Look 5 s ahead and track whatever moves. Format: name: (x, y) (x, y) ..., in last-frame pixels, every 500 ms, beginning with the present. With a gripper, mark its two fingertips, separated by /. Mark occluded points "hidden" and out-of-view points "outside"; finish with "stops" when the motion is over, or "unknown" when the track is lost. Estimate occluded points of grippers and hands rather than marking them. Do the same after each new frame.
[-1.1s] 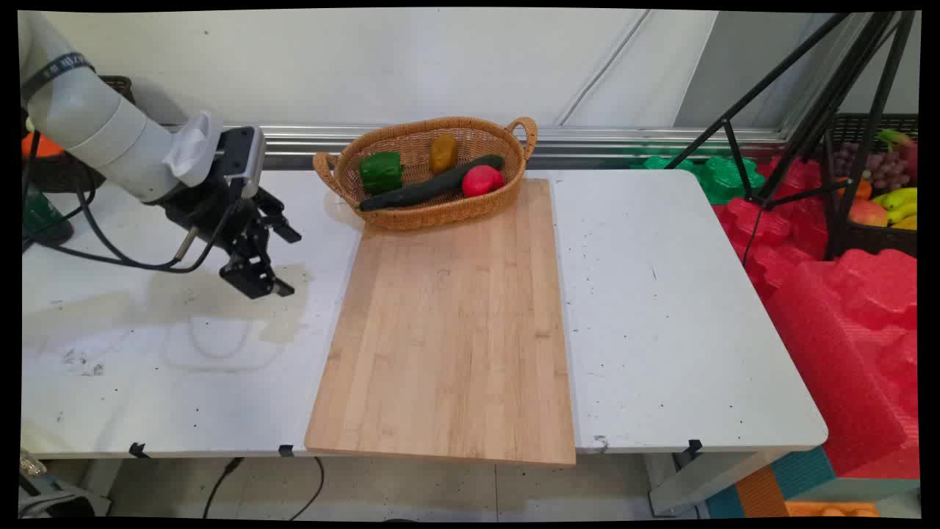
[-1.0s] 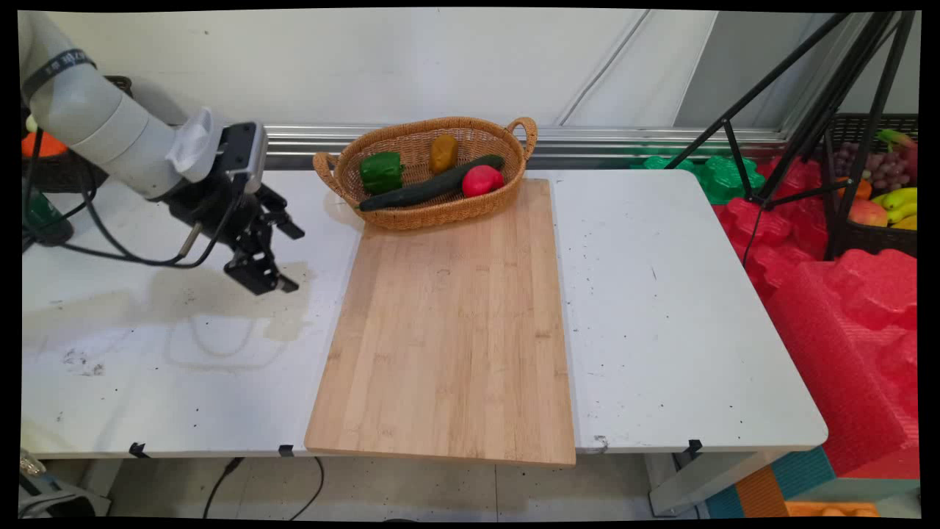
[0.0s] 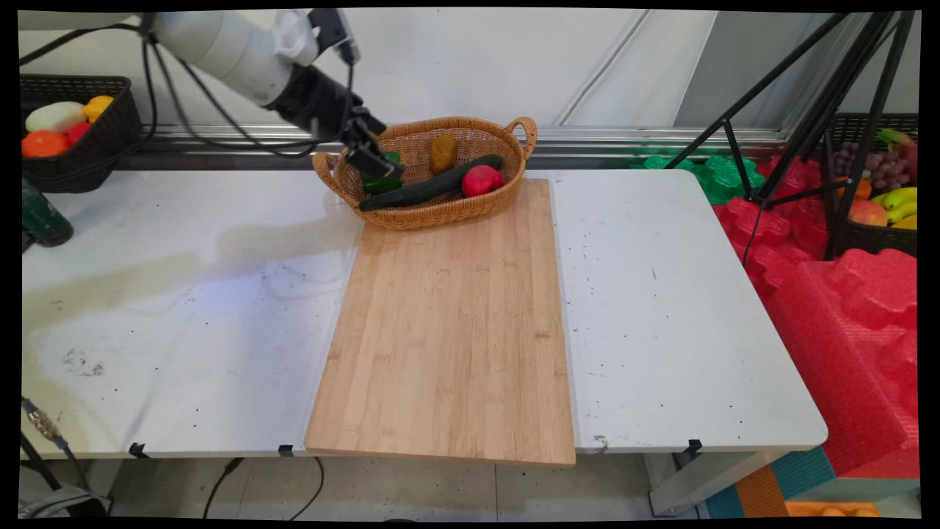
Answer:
dark green cucumber: (433, 185) (433, 185) (433, 185) (432, 183) (435, 161) (437, 144) (430, 178) (414, 236) (394, 289) (386, 318) (388, 336)
black robot gripper: (397, 172)/(385, 131) (424, 166)/(407, 131) (439, 188)/(425, 162) (437, 191)/(428, 171) (441, 170)/(433, 154) (445, 154)/(439, 137) (438, 193)/(440, 173) (420, 254)/(430, 235) (400, 307)/(410, 287) (395, 335)/(402, 312) (399, 352)/(398, 321)

